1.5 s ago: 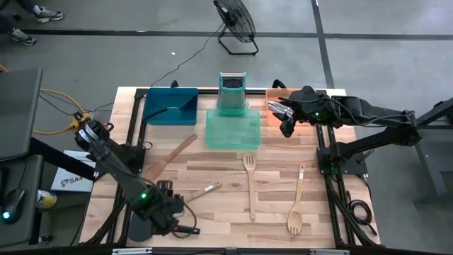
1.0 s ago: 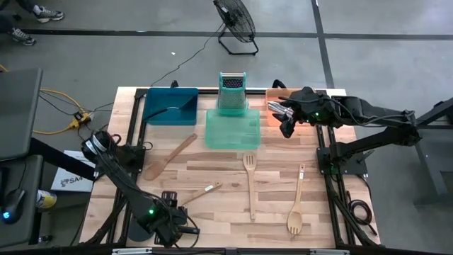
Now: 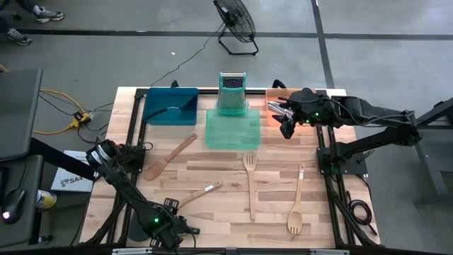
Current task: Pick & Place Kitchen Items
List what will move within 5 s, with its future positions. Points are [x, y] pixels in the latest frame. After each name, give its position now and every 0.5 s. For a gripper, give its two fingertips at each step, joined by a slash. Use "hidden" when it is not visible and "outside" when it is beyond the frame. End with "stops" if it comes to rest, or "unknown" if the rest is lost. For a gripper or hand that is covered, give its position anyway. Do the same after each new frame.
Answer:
grey spatula with black handle: [163, 229] [163, 229] [163, 230] [167, 223] [178, 198] [188, 163] [190, 129] [177, 95] [167, 82] [165, 85] [165, 90]
robot's left gripper: [171, 218]/[166, 233] [170, 221]/[168, 228] [170, 223]/[169, 226] [170, 228]/[169, 232] [185, 199]/[185, 203] [194, 160]/[194, 163] [195, 125]/[196, 128] [178, 90]/[181, 92] [166, 75]/[169, 77] [173, 73]/[175, 75] [168, 78]/[169, 81]
robot's right gripper: [273, 115]/[279, 106] [273, 117]/[279, 107] [273, 117]/[279, 107] [273, 117]/[279, 107] [273, 117]/[279, 107] [273, 117]/[279, 107] [274, 114]/[280, 104] [277, 111]/[285, 102] [280, 104]/[289, 95] [281, 103]/[290, 94] [282, 101]/[291, 92]

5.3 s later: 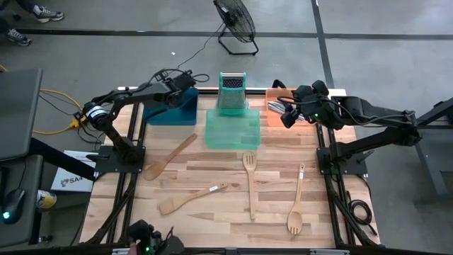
robot's left gripper: [167, 82]/[168, 84] [165, 89]/[166, 91] [168, 90]/[170, 96] [166, 89]/[169, 94] [171, 97]/[175, 102] [174, 109]/[177, 114] [175, 124]/[178, 129] [171, 148]/[176, 153] [165, 154]/[170, 158] [166, 154]/[173, 161] [164, 157]/[170, 163]
robot's right gripper: [282, 101]/[291, 92] [282, 101]/[291, 92] [282, 101]/[291, 92] [282, 101]/[291, 92] [282, 101]/[291, 92] [280, 105]/[288, 96] [278, 109]/[286, 100] stops

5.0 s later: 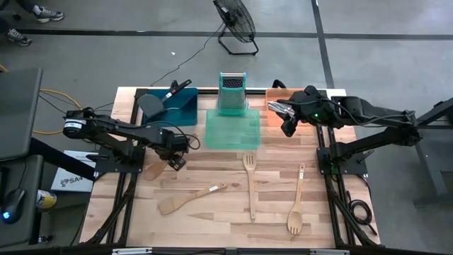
dark wooden spoon: [169, 158] [170, 159] [170, 160] [170, 161] [180, 153] [198, 140] [217, 127] [233, 115] [240, 113] [240, 119] [232, 125]
translucent green container: [233, 129] [233, 129] [233, 129] [234, 129] [237, 130] [238, 129] [240, 129] [241, 129] [243, 129] [240, 130] [233, 131]
robot's left gripper: [164, 157]/[170, 163] [166, 160]/[168, 162] [166, 161]/[167, 163] [168, 161]/[170, 163] [179, 153]/[180, 156] [199, 139]/[200, 141] [219, 115]/[221, 117] [228, 118]/[229, 120] [241, 109]/[242, 112] [239, 121]/[241, 123] [228, 126]/[229, 128]

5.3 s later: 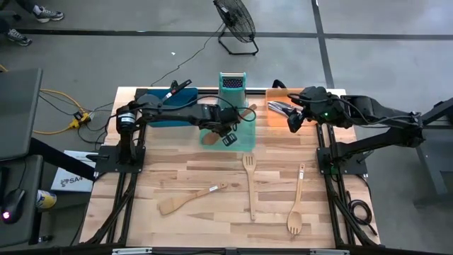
robot's left gripper: [225, 125]/[226, 128] [222, 126]/[223, 128] [220, 125]/[223, 130] [218, 125]/[223, 130] [213, 111]/[218, 117] [216, 99]/[219, 107] [211, 105]/[211, 113] [211, 107]/[210, 115] stops
robot's right gripper: [283, 109]/[291, 101] [283, 109]/[291, 101] [283, 109]/[291, 101] [285, 113]/[293, 105] [288, 119]/[296, 113] [285, 138]/[294, 137] [283, 167]/[294, 169] [287, 200]/[299, 202] [293, 203]/[305, 205] [290, 202]/[301, 204] [292, 203]/[298, 204]

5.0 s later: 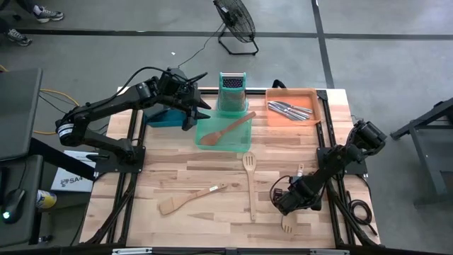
wooden spork with label: [294, 200] [288, 197] [287, 193] [290, 191] [290, 191] [289, 191] [288, 191] [287, 190] [282, 174] [273, 142] [261, 119]
robot's left gripper: [211, 108]/[210, 116] [210, 109]/[210, 117] [210, 109]/[210, 117] [210, 109]/[210, 117] [210, 109]/[209, 117] [209, 110]/[209, 118] [209, 110]/[209, 118] [209, 110]/[209, 118] [209, 110]/[209, 118] [217, 101]/[217, 109] [234, 100]/[234, 108]
robot's right gripper: [292, 203]/[298, 204] [290, 202]/[294, 203] [285, 192]/[285, 192] [287, 192]/[288, 192] [285, 186]/[294, 187] [285, 190]/[292, 190] [288, 190]/[291, 190] [286, 188]/[289, 188] [280, 179]/[283, 179] [272, 149]/[274, 149] [256, 123]/[258, 122]

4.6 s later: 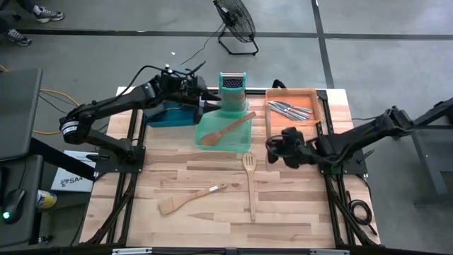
wooden spork with label: [270, 134] [257, 113] [250, 109] [241, 110] [237, 110] [236, 112] [235, 114] [232, 115] [222, 113] [217, 116] [219, 118]
robot's left gripper: [220, 100]/[221, 107] [237, 98]/[237, 105] [239, 92]/[240, 101] [238, 86]/[241, 97] [239, 89]/[241, 98] [239, 94]/[240, 100] [239, 100]/[239, 103] [239, 98]/[239, 102] [231, 94]/[233, 97] [228, 100]/[230, 104] [230, 104]/[232, 107]
robot's right gripper: [268, 143]/[270, 142] [254, 118]/[256, 116] [249, 113]/[250, 110] [238, 115]/[239, 113] [235, 116]/[235, 114] [233, 118]/[234, 116] [233, 121]/[233, 119] [235, 123]/[237, 115] [250, 118]/[255, 110] [253, 117]/[258, 109] [259, 118]/[266, 111]

